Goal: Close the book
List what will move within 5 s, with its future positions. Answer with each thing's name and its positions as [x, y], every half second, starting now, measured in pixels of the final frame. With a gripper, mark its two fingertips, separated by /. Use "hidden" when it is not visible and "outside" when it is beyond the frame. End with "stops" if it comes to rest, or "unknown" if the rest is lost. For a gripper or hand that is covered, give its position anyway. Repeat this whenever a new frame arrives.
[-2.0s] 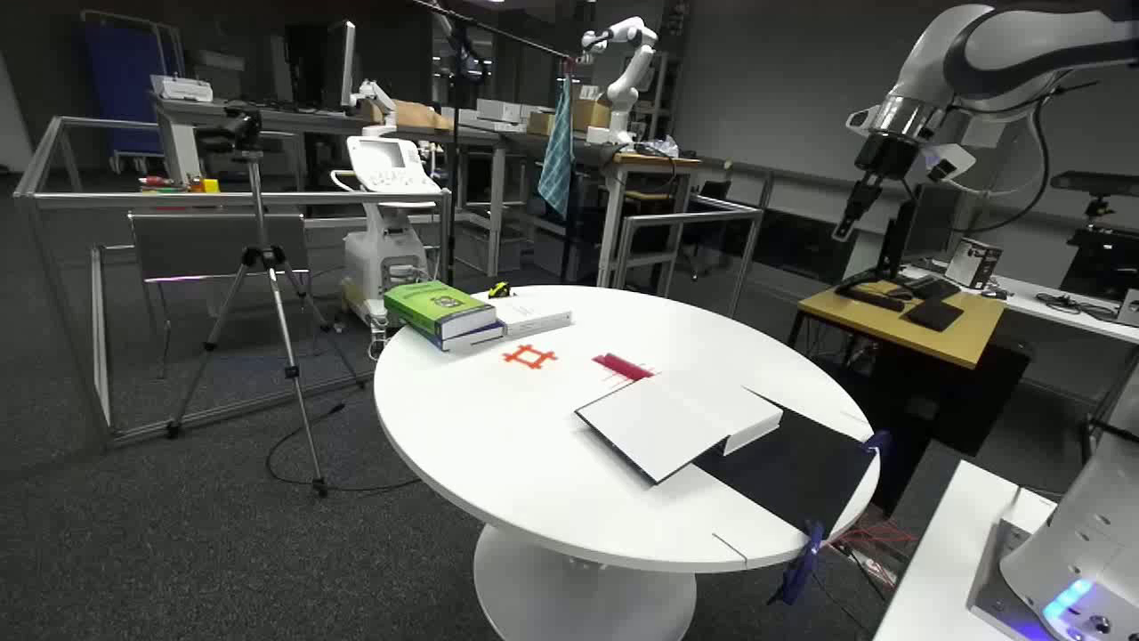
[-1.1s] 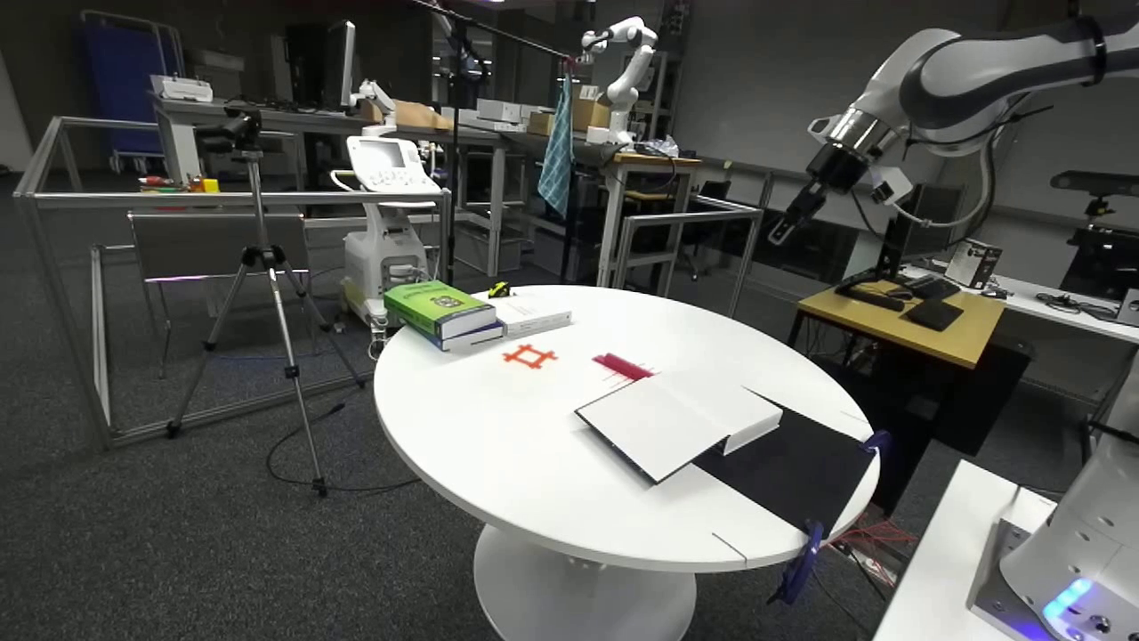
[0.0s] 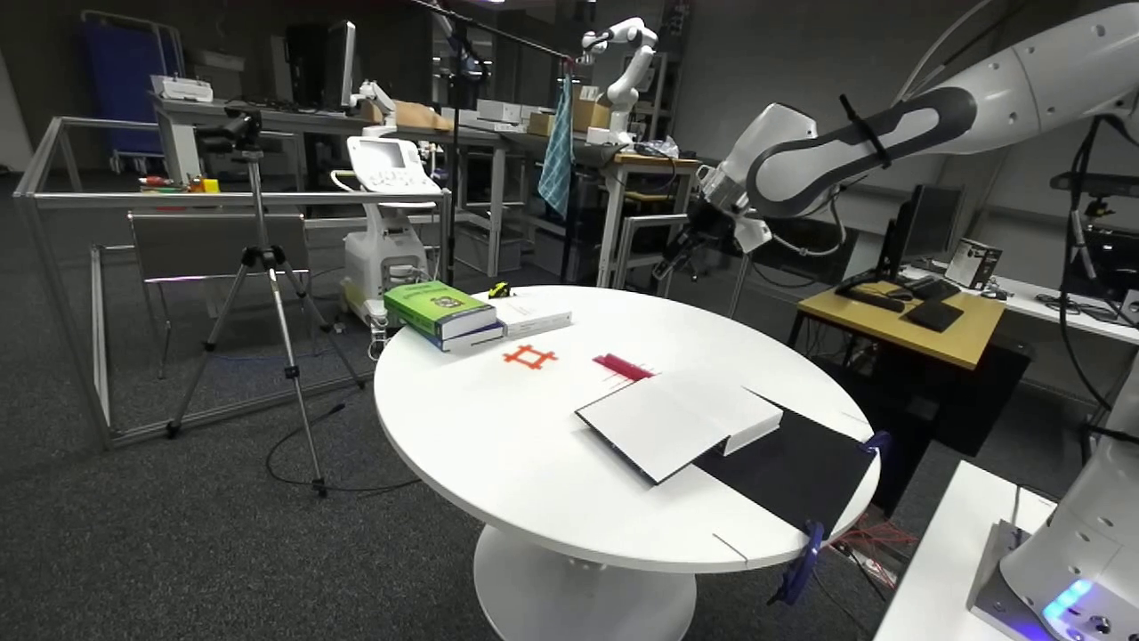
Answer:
gripper: [673, 268]/[656, 276] [666, 274]/[647, 281] [654, 282]/[634, 288] [633, 308]/[611, 315] [619, 314]/[595, 320] [626, 332]/[600, 340] [634, 350]/[606, 358] [638, 356]/[611, 367] [637, 357]/[610, 367] [634, 360]/[607, 369] [638, 371]/[610, 381]

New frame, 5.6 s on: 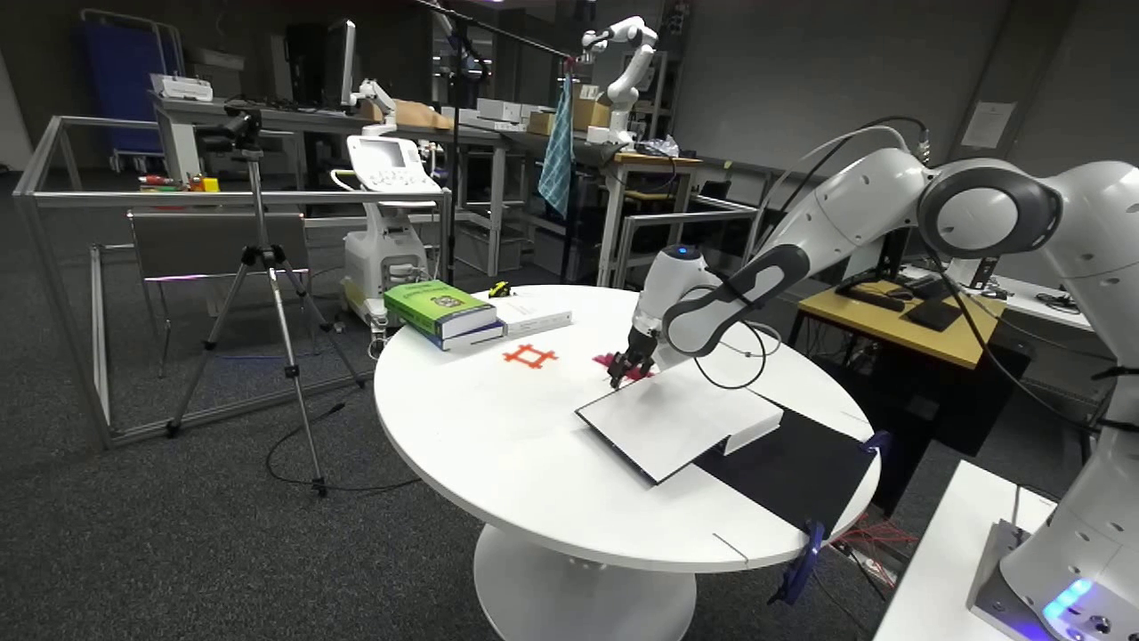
gripper: [641, 375]/[615, 387] [645, 379]/[620, 393] [653, 385]/[630, 403] [657, 376]/[635, 394] [662, 373]/[640, 391] [672, 377]/[650, 395] [681, 398]/[659, 419] [691, 416]/[669, 443] [700, 430]/[678, 460] [708, 445]/[682, 473] [721, 452]/[695, 483]

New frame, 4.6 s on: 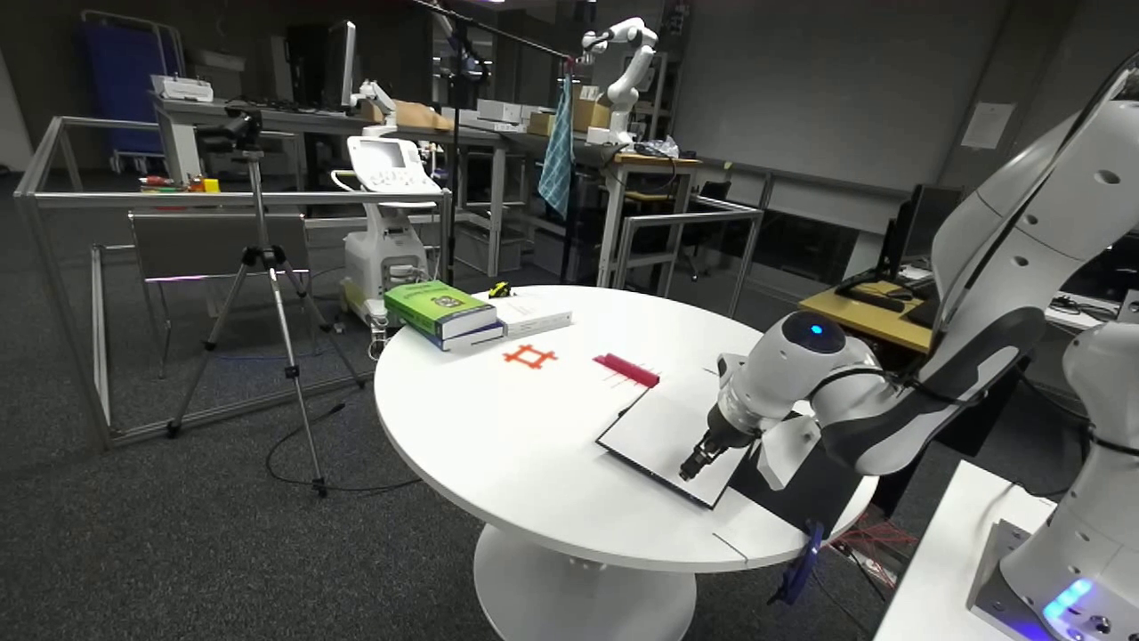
dark blue hardcover book: [690, 434] [690, 434] [690, 434] [690, 434] [690, 434] [689, 433] [688, 432] [687, 430] [694, 415] [701, 401] [706, 393]
gripper: [709, 447]/[683, 476] [724, 452]/[699, 484] [733, 454]/[712, 491] [740, 452]/[728, 495] [740, 450]/[739, 497] [721, 443]/[736, 491] [712, 441]/[735, 487] [694, 439]/[720, 482] [664, 417]/[690, 460] [647, 362]/[660, 408] [661, 326]/[657, 367]

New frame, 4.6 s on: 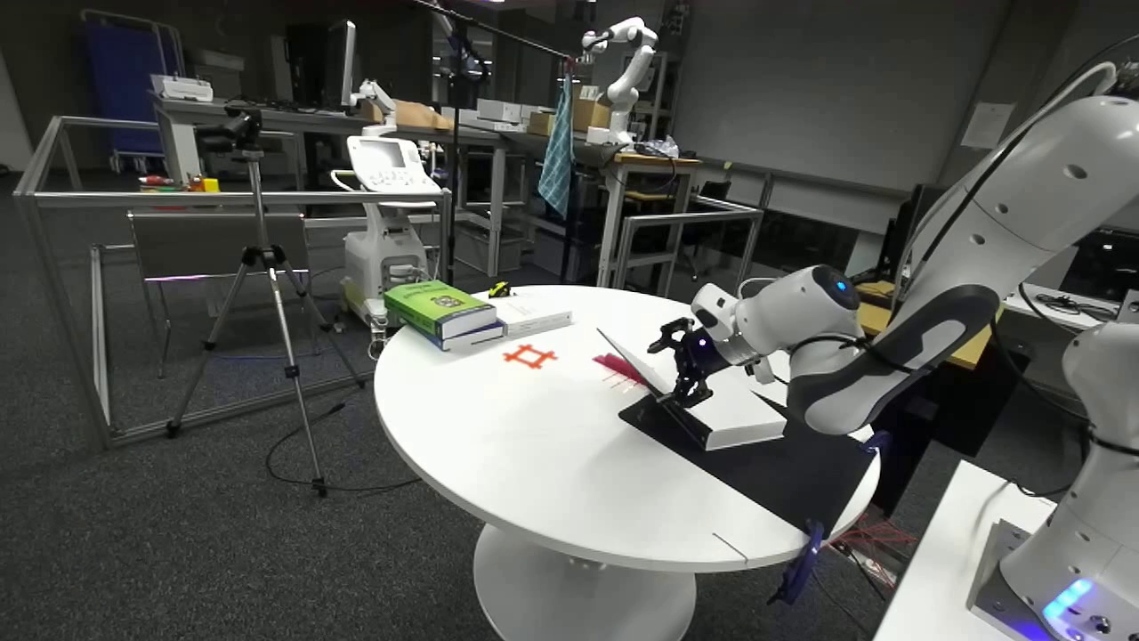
gripper: [649, 353]/[659, 399] [666, 321]/[658, 360] [695, 297]/[673, 327] [716, 306]/[691, 334] [722, 305]/[696, 331] [738, 299]/[709, 323] [746, 307]/[717, 328] [748, 320]/[719, 336] [750, 317]/[721, 330] [753, 314]/[723, 326] [754, 303]/[724, 314]

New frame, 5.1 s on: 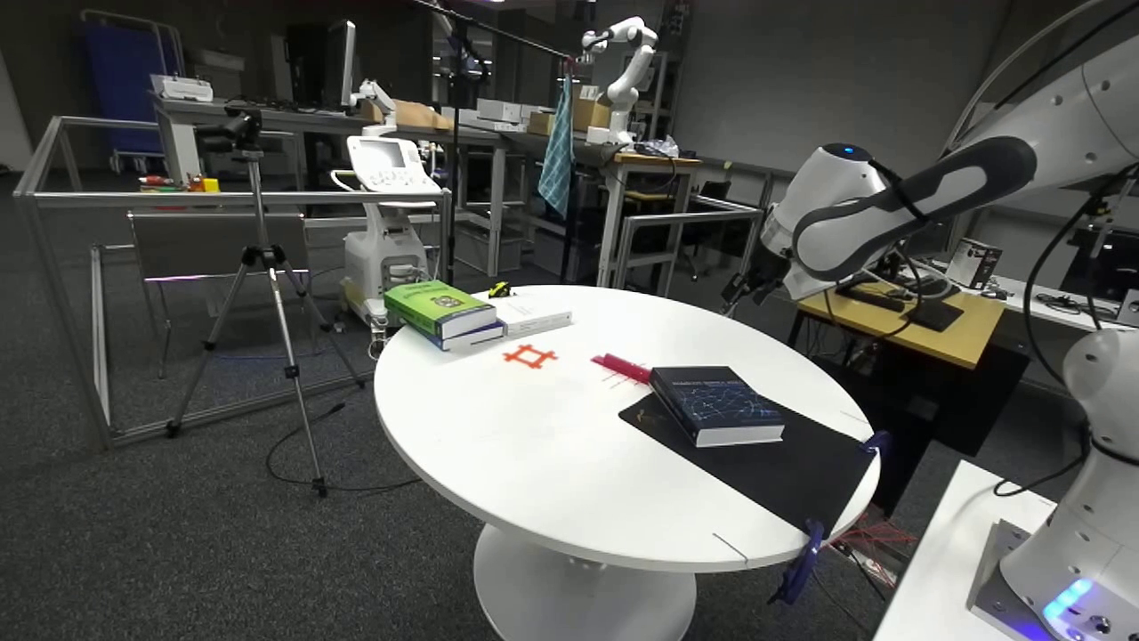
gripper: [754, 302]/[724, 313] [753, 299]/[723, 308] [753, 299]/[723, 309] [753, 299]/[723, 309] [753, 299]/[723, 309] [753, 299]/[723, 309] [753, 299]/[723, 309] [753, 299]/[723, 309] [749, 299]/[717, 305] [726, 284]/[693, 291] [704, 285]/[673, 293]

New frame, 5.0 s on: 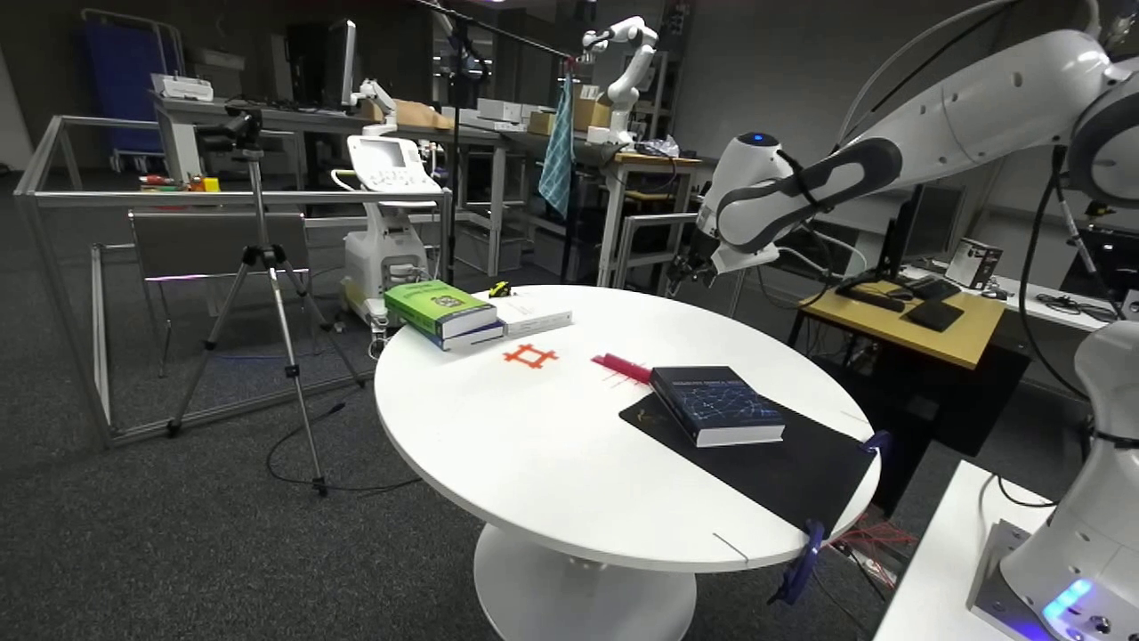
gripper: [704, 285]/[673, 293] [687, 296]/[657, 301] [677, 313]/[648, 315] [682, 328]/[652, 333] [683, 336]/[653, 342] [678, 338]/[649, 343] [680, 341]/[651, 345] [684, 357]/[655, 363] [684, 362]/[655, 370] [686, 368]/[658, 378] [689, 375]/[661, 387]

